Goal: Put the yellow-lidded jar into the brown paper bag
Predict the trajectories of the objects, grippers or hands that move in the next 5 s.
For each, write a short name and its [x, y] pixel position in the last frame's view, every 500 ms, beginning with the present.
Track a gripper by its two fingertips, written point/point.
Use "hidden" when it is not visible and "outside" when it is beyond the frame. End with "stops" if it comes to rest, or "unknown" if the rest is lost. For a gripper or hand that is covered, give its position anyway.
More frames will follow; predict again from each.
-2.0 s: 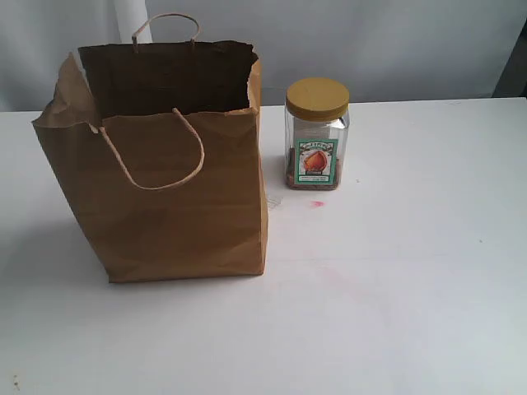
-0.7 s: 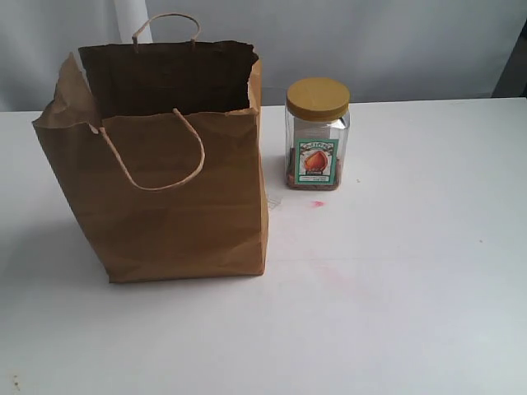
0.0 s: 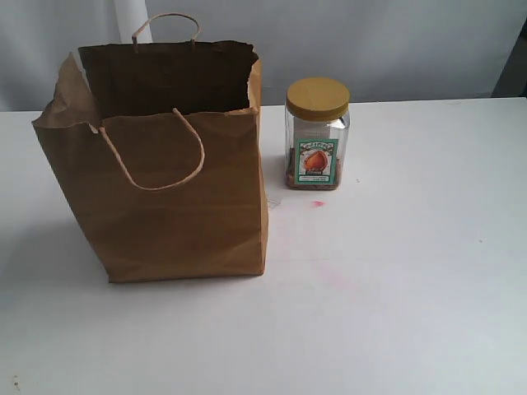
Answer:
yellow-lidded clear jar: [317, 134] [317, 134] [317, 134] [317, 134] [317, 134] [317, 134] [317, 134] [317, 134] [317, 134] [317, 134] [321, 114]
robot's right gripper: outside outside [336, 74]/[336, 74] [341, 76]/[341, 76] [302, 73]/[365, 65] [290, 69]/[350, 54] [277, 82]/[333, 60] [285, 104]/[337, 78] [285, 113]/[336, 88] stops

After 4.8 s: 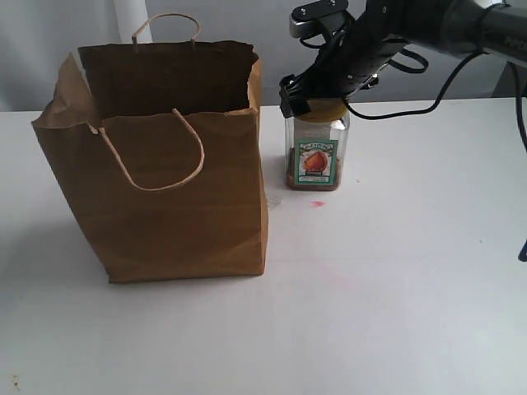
yellow-lidded clear jar: [317, 134] [326, 84] [335, 33] [303, 14] [208, 41] [159, 96] hidden hidden hidden hidden hidden
robot's right gripper: [287, 111]/[335, 91] [291, 65]/[346, 43] outside outside outside [100, 48]/[172, 19] [125, 130]/[184, 97] [135, 159]/[190, 126] [138, 170]/[193, 136] stops

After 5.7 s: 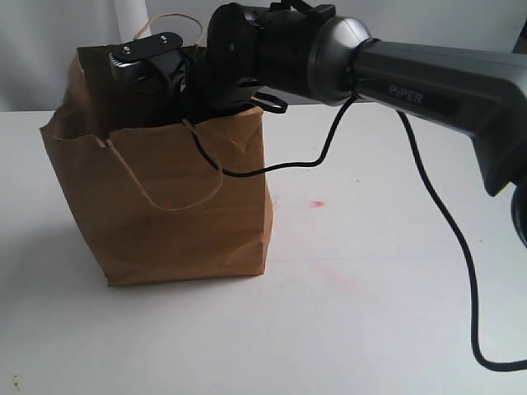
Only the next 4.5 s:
robot's right gripper: [123, 172]/[186, 140] [121, 172]/[185, 140] [112, 110]/[148, 98] [171, 57]/[171, 57] [339, 118]/[339, 118] [433, 264]/[433, 264] [434, 266]/[434, 266] outside outside outside

